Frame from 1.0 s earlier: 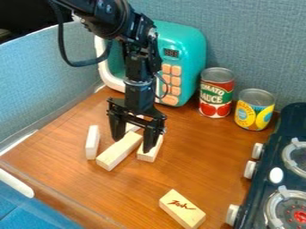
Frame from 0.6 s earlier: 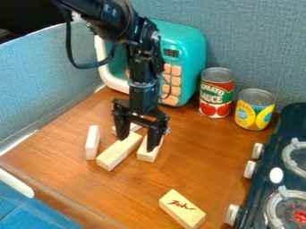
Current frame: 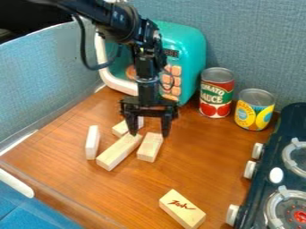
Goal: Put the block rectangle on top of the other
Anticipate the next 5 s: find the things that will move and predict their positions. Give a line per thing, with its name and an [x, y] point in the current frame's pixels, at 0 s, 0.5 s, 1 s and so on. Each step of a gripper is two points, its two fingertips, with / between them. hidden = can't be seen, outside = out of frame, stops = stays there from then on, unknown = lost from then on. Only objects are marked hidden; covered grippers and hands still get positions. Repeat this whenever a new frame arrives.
short rectangular wooden block: [150, 147] [150, 147] [150, 147] [150, 145] [150, 144] [150, 143] [148, 142] [128, 129] [114, 128] [109, 140] [109, 141]
black robot gripper: [133, 135]/[165, 137] [133, 140]/[165, 143] [128, 146]/[161, 151] [131, 147]/[160, 152] [134, 148]/[160, 153] [136, 148]/[159, 153] [135, 147]/[156, 153] [115, 134]/[136, 141] [100, 132]/[121, 140] [95, 143]/[114, 153] [94, 141]/[115, 151]

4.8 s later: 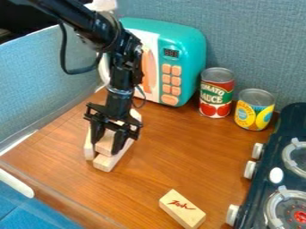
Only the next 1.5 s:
black robot gripper: [94, 143]/[114, 154] [93, 136]/[116, 145] [92, 129]/[118, 137] [91, 122]/[120, 128]

